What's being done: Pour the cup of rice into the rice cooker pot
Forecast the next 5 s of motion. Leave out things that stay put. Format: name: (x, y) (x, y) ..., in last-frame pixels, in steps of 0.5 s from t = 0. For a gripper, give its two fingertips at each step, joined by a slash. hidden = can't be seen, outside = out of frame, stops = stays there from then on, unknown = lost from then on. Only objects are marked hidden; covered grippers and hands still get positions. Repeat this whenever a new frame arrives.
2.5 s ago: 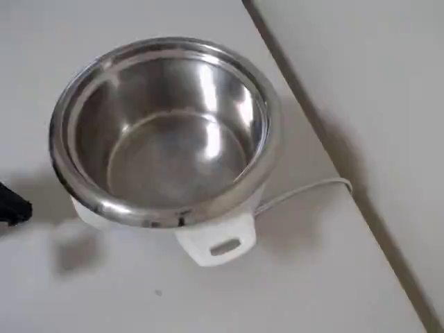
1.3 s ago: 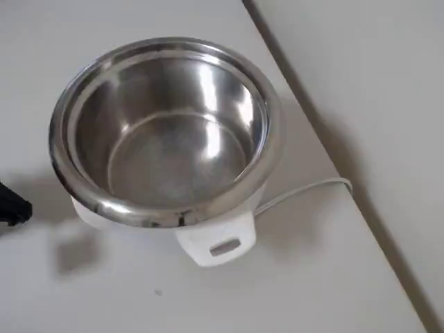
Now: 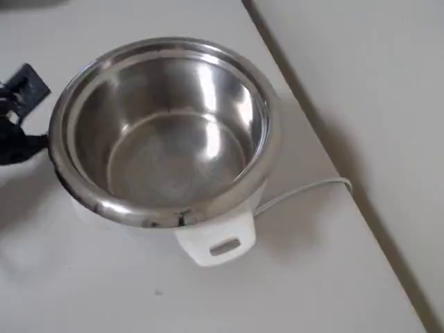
translucent plastic rice cup: hidden hidden hidden hidden hidden (74, 71) (85, 48) (99, 19) (116, 11) (140, 36) (161, 62)
black robot gripper: (71, 142)/(54, 114) (90, 143)/(70, 113) (109, 144)/(86, 111) (108, 130)/(82, 99) (102, 112)/(73, 84) (96, 94)/(64, 68) (108, 63)/(73, 43) (125, 29)/(86, 16) (142, 28)/(104, 0) (157, 67)/(132, 3) (160, 73)/(176, 19)

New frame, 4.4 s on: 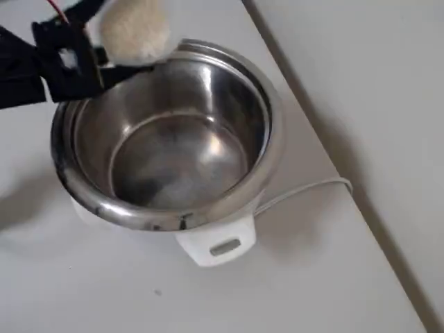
translucent plastic rice cup: (135, 31) (157, 57) (165, 66) (170, 70) (153, 46) (130, 15) hidden hidden hidden hidden hidden
black robot gripper: (157, 66)/(123, 0) (159, 72)/(167, 16) (166, 77)/(184, 39) (175, 82)/(194, 63) (163, 61)/(174, 43) (145, 34)/(146, 12) (130, 56)/(119, 32) (117, 112)/(92, 85) (114, 134)/(87, 106) (114, 138)/(86, 108) (113, 136)/(82, 102)

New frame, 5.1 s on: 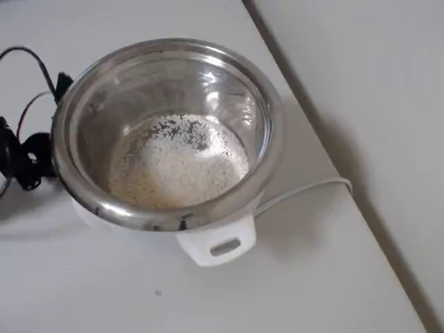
black robot gripper: (112, 135)/(82, 101) (98, 90)/(57, 55) (84, 44)/(33, 9) (56, 77)/(23, 50) (24, 130)/(17, 113) (28, 171)/(28, 159) (42, 210)/(43, 202) stops

